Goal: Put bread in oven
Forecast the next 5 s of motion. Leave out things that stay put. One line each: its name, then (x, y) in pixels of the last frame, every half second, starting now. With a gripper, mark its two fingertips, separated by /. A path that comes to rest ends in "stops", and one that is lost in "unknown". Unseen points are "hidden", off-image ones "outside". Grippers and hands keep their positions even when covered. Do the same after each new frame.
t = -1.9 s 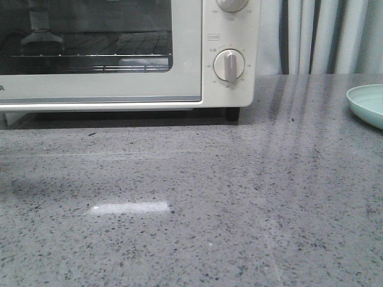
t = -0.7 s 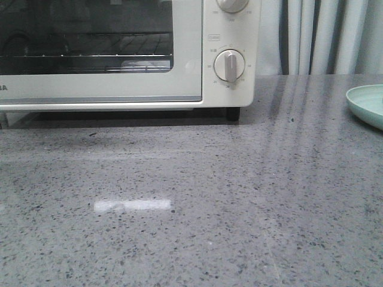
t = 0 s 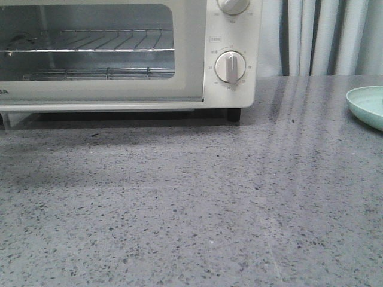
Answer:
oven door with glass window: (102, 52) (102, 125) (103, 141) stops
left gripper: outside (7, 167)/(2, 190) (4, 178)/(1, 194) outside outside outside outside outside outside outside outside

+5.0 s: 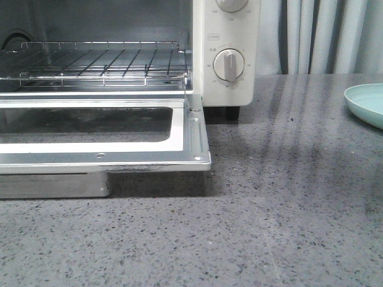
right gripper: outside outside (105, 56)/(120, 42) (94, 58)/(123, 42) (84, 61)/(127, 41) outside outside outside outside outside outside

